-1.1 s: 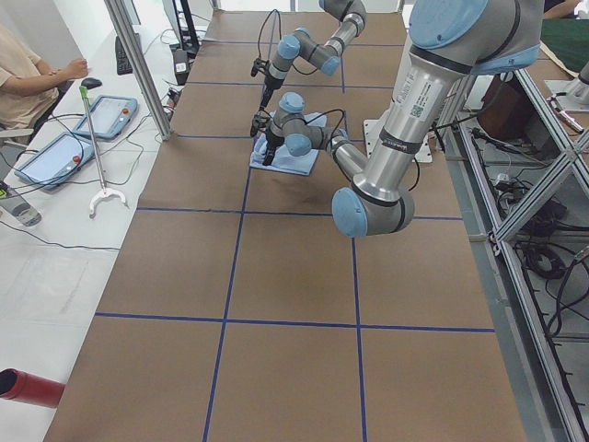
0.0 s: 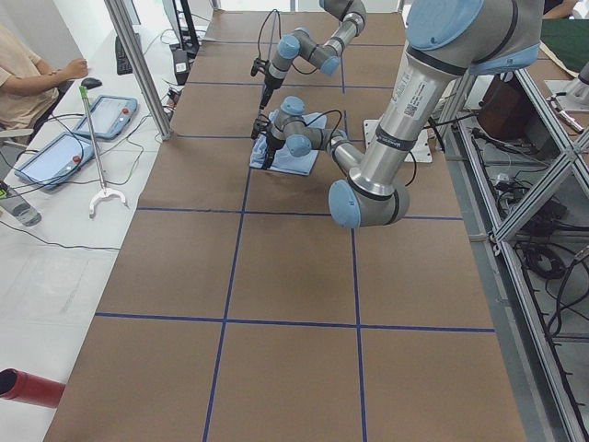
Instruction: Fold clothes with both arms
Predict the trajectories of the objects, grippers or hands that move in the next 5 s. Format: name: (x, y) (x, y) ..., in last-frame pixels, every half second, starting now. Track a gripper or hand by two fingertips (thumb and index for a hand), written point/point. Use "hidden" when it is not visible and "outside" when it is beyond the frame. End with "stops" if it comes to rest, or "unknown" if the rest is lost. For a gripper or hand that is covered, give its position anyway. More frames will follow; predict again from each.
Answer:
light blue folded shirt: (288, 143) (288, 143) (288, 143) (288, 143) (288, 143) (288, 143) (287, 142) (285, 140) (283, 137) (280, 133) (279, 133)
robot's left gripper: (265, 169)/(269, 153) (242, 166)/(245, 151) (229, 161)/(234, 145) (222, 162)/(229, 146) (223, 163)/(229, 147) (224, 164)/(231, 148) (224, 165)/(231, 149) (224, 164)/(231, 148) (225, 164)/(232, 147) (225, 164)/(232, 148) (229, 163)/(236, 146)
robot's right gripper: (263, 110)/(267, 97) (262, 109)/(267, 97) (266, 110)/(271, 99) (278, 120)/(283, 110) (278, 121)/(280, 115) (274, 125)/(277, 119) (274, 124)/(275, 122) (273, 121)/(273, 121) (267, 113)/(267, 113) (261, 108)/(261, 108) (256, 103)/(258, 95)

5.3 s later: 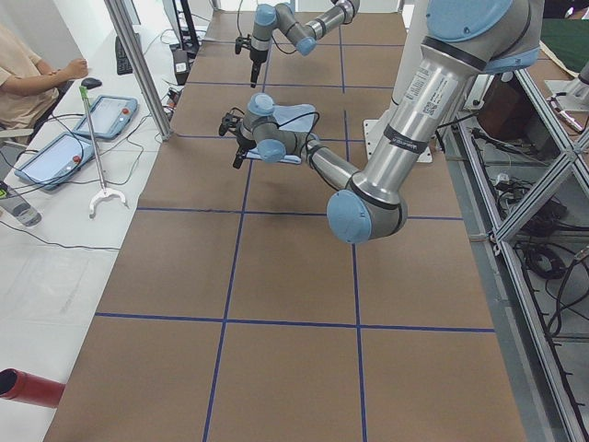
human hand on the right: (83, 61)/(87, 64) (83, 61)/(87, 64) (83, 61)/(87, 64) (83, 61)/(87, 64) (83, 61)/(87, 64) (83, 61)/(87, 64) (83, 61)/(87, 64) (83, 61)/(87, 64) (81, 61)/(86, 65) (61, 61)/(69, 66) (50, 63)/(61, 68)
human hand on the left: (57, 71)/(61, 75) (58, 70)/(61, 74) (57, 70)/(60, 74) (44, 72)/(47, 78) (31, 74)/(34, 82) (37, 74)/(42, 82) (53, 72)/(61, 78) (55, 73)/(63, 78) (52, 74)/(59, 80) (55, 75)/(60, 84) (58, 77)/(62, 87)
robot's left gripper: (237, 169)/(245, 152) (222, 199)/(238, 183) (203, 253)/(227, 235) (218, 302)/(238, 276) (252, 319)/(265, 287) (261, 324)/(272, 291) (266, 327)/(278, 294) stops
robot's right gripper: (254, 82)/(256, 70) (265, 33)/(263, 22) (287, 13)/(285, 4) (303, 9)/(303, 0) (308, 6)/outside stops

